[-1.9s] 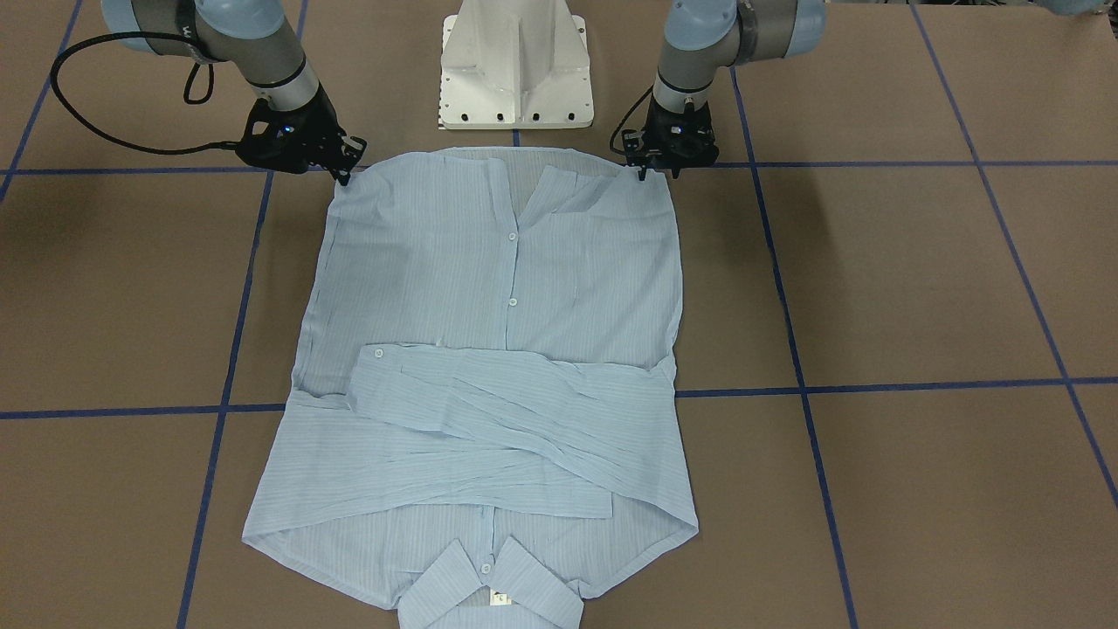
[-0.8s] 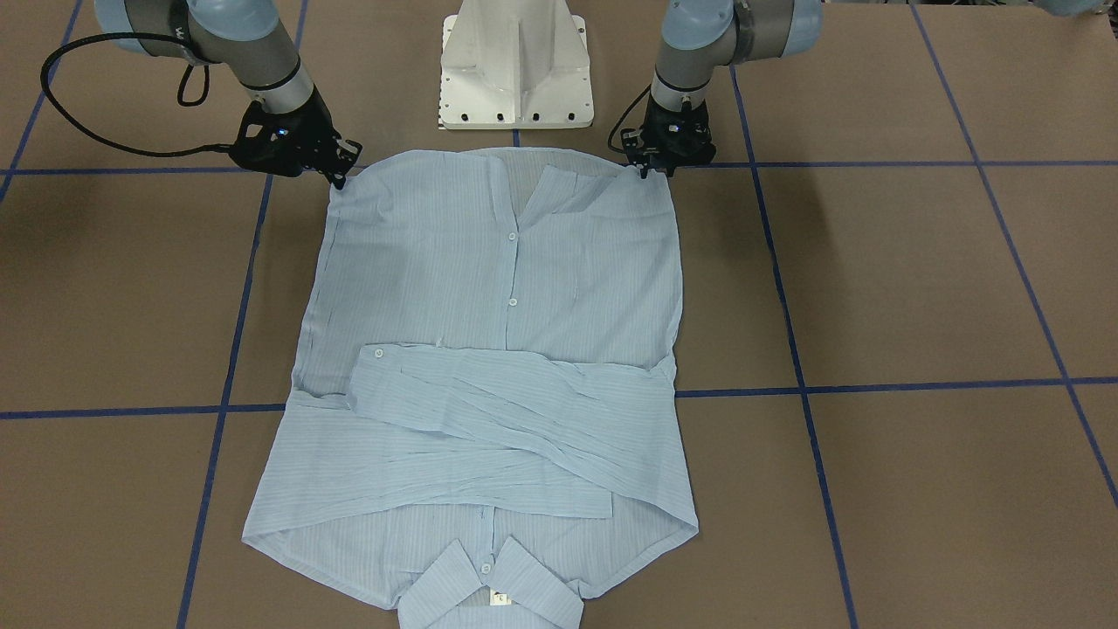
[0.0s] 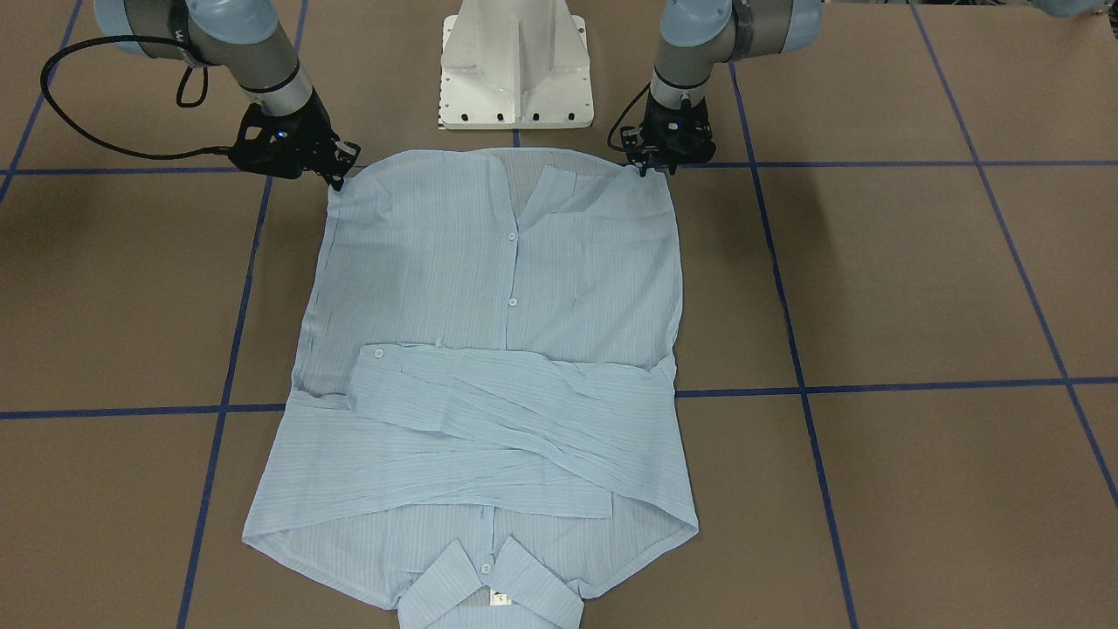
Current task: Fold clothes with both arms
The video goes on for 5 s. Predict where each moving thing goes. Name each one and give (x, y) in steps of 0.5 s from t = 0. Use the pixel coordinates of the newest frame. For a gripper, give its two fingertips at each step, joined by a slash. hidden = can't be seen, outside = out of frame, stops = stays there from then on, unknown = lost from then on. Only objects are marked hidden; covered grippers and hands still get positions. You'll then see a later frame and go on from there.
robot's right gripper: (339, 188)/(338, 188) (339, 188)/(339, 188) (337, 189)/(337, 189) (337, 189)/(336, 189) (336, 190)/(336, 190) (335, 190)/(335, 190) (335, 191)/(334, 191) (334, 192)/(334, 192) (336, 194)/(336, 194) (338, 202)/(338, 202) (330, 211)/(329, 211)

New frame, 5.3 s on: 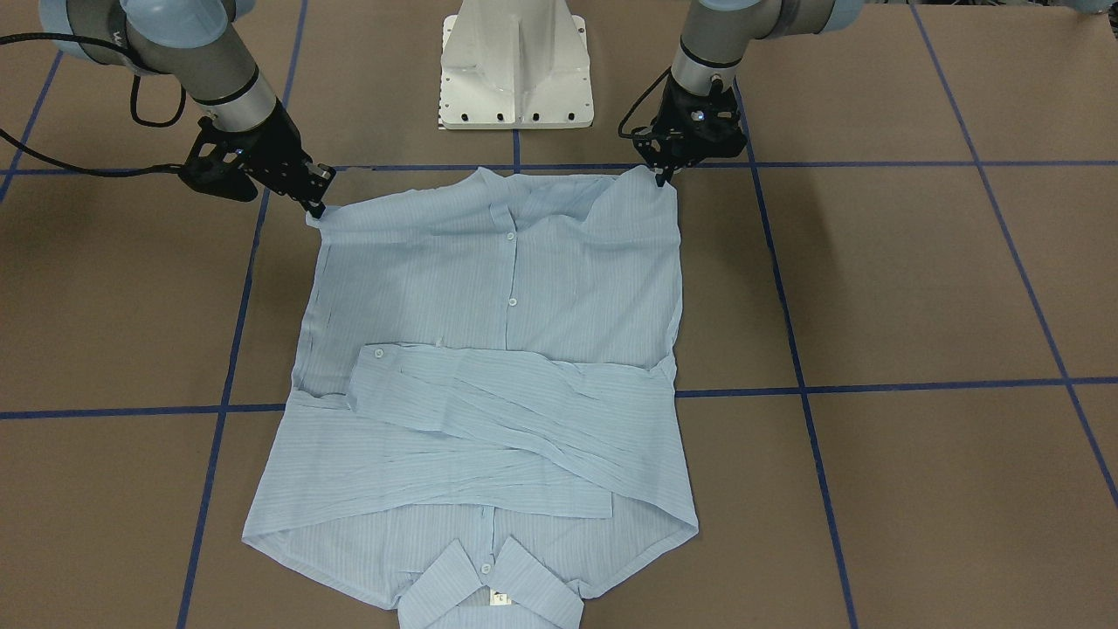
light blue striped shirt: (487, 397) (487, 402) (487, 408) (484, 427) (480, 445) (477, 459) stops
robot's left gripper: (661, 185)/(660, 185) (666, 189)/(665, 189) (661, 189)/(660, 189) (667, 239)/(666, 239) (674, 348)/(674, 348) (684, 420)/(684, 420) (696, 448)/(695, 448) (693, 471)/(693, 471) (678, 482)/(677, 482) (673, 492)/(672, 492) (689, 493)/(659, 496)
robot's right gripper: (320, 215)/(319, 215) (307, 220)/(306, 220) (297, 229)/(296, 229) (293, 269)/(293, 268) (256, 354)/(255, 354) (257, 425)/(257, 425) (258, 460)/(258, 460) (249, 475)/(249, 475) (216, 493)/(215, 493) (212, 496)/(211, 496) (243, 495)/(216, 482)

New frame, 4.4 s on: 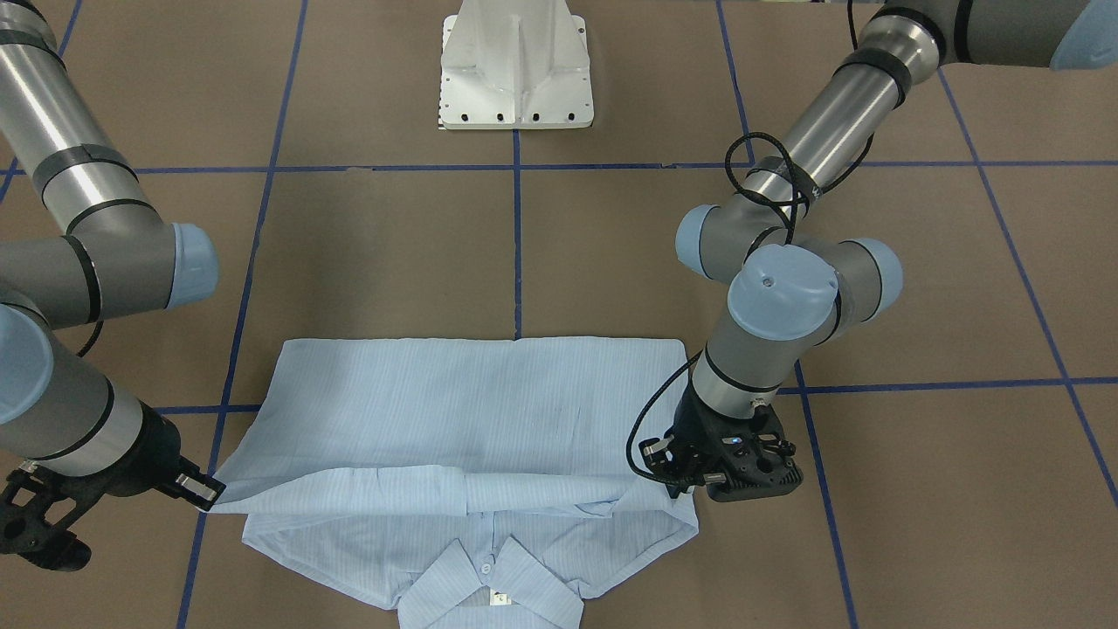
light blue striped shirt: (473, 468) (472, 467) (472, 467) (472, 467) (472, 467) (472, 467) (472, 467) (472, 467) (472, 467) (449, 451) (421, 414)
robot's left gripper: (673, 491)/(673, 492) (684, 493)/(662, 496) (712, 487)/(645, 494) (711, 486)/(643, 493) (706, 484)/(638, 490) stops
robot's right gripper: (211, 496)/(211, 496) (239, 495)/(217, 484) (272, 481)/(210, 458) (308, 399)/(246, 385) (324, 361)/(263, 351) (322, 362)/(266, 353) (317, 361)/(273, 354) (323, 357)/(280, 350) (316, 354)/(294, 351) (301, 347)/(299, 347) (250, 276)/(249, 275)

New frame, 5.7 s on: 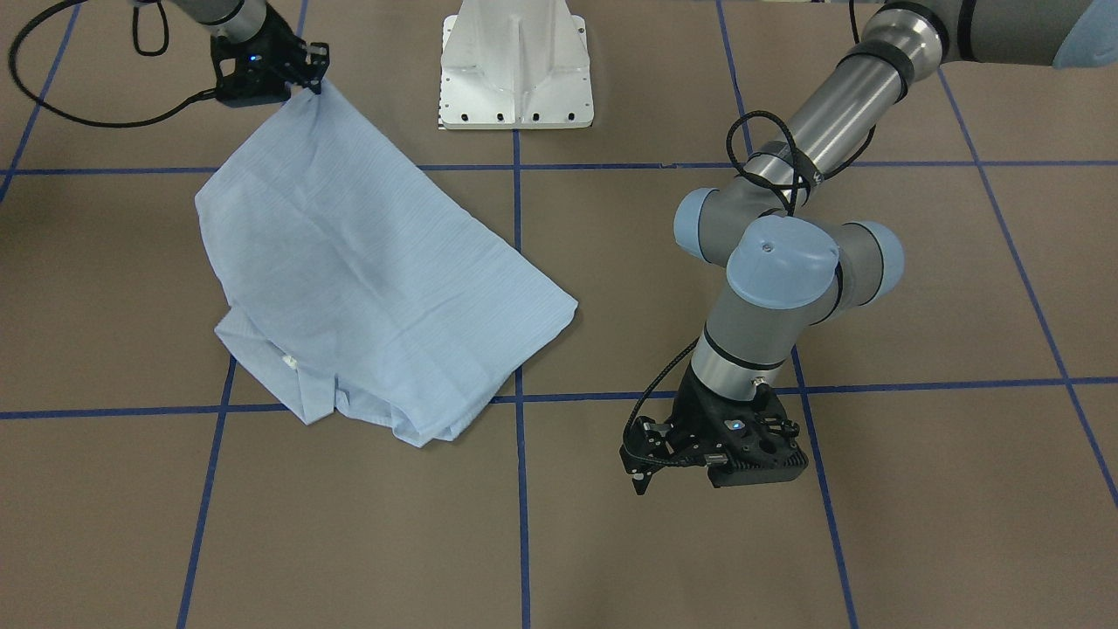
light blue striped shirt: (365, 287) (367, 270) (368, 253) (369, 245) (369, 245) (369, 245) (369, 245) (369, 245) (374, 251) (425, 297) (467, 340)
robot's left gripper: (709, 483)/(640, 488) (719, 470)/(651, 473) (656, 415)/(590, 412) (602, 309)/(544, 305) (574, 275)/(523, 271) (563, 276)/(525, 274) (563, 281)/(527, 278) (548, 279)/(533, 278) (549, 290)/(549, 290) (586, 364)/(585, 364) (609, 471)/(608, 471)
robot's right gripper: (318, 91)/(316, 92) (365, 57)/(350, 59) (419, 124)/(368, 133) (401, 162)/(342, 172) (383, 165)/(323, 177) (379, 167)/(319, 179) stops

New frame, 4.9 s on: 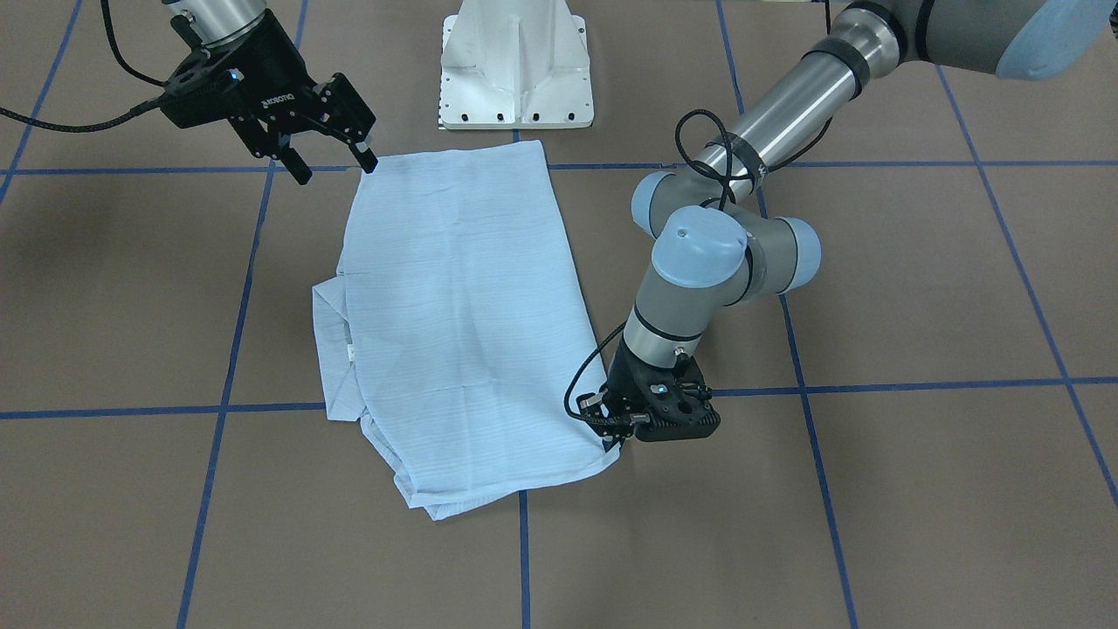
light blue striped shirt: (465, 332) (474, 360) (478, 370) stops
robot's left gripper: (607, 446)/(607, 446) (578, 510)/(577, 510) (576, 532)/(574, 532) (629, 530)/(571, 529) (683, 425)/(618, 421) (696, 271)/(642, 263) (628, 195)/(583, 193) (599, 199)/(558, 199) (597, 198)/(558, 198) (608, 203)/(569, 206) (607, 203)/(570, 206)

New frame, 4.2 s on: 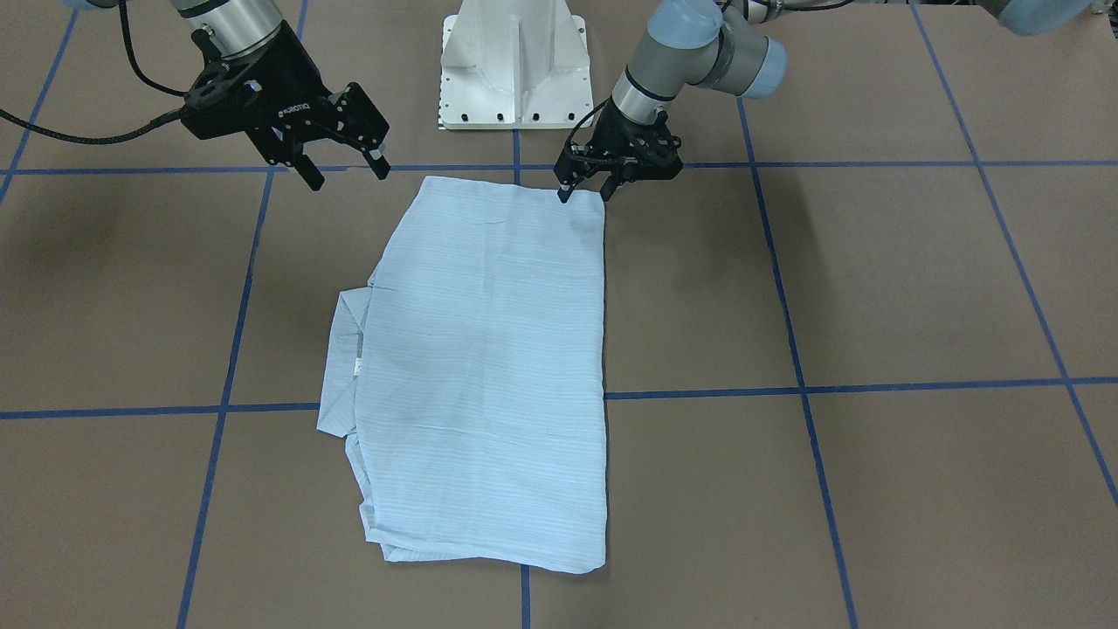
robot's left gripper: (601, 200)/(562, 201) (609, 203)/(570, 206) (606, 204)/(571, 206) (600, 205)/(575, 207) (594, 205)/(576, 206) (579, 204)/(579, 204) stops
robot's right gripper: (385, 178)/(324, 188) (384, 178)/(323, 188) (383, 178)/(322, 188) (382, 178)/(321, 188) (380, 180)/(319, 190) (371, 184)/(310, 192) (383, 182)/(326, 182) (414, 182)/(365, 167) (455, 199)/(411, 177) (460, 195)/(418, 171) (461, 194)/(418, 170)

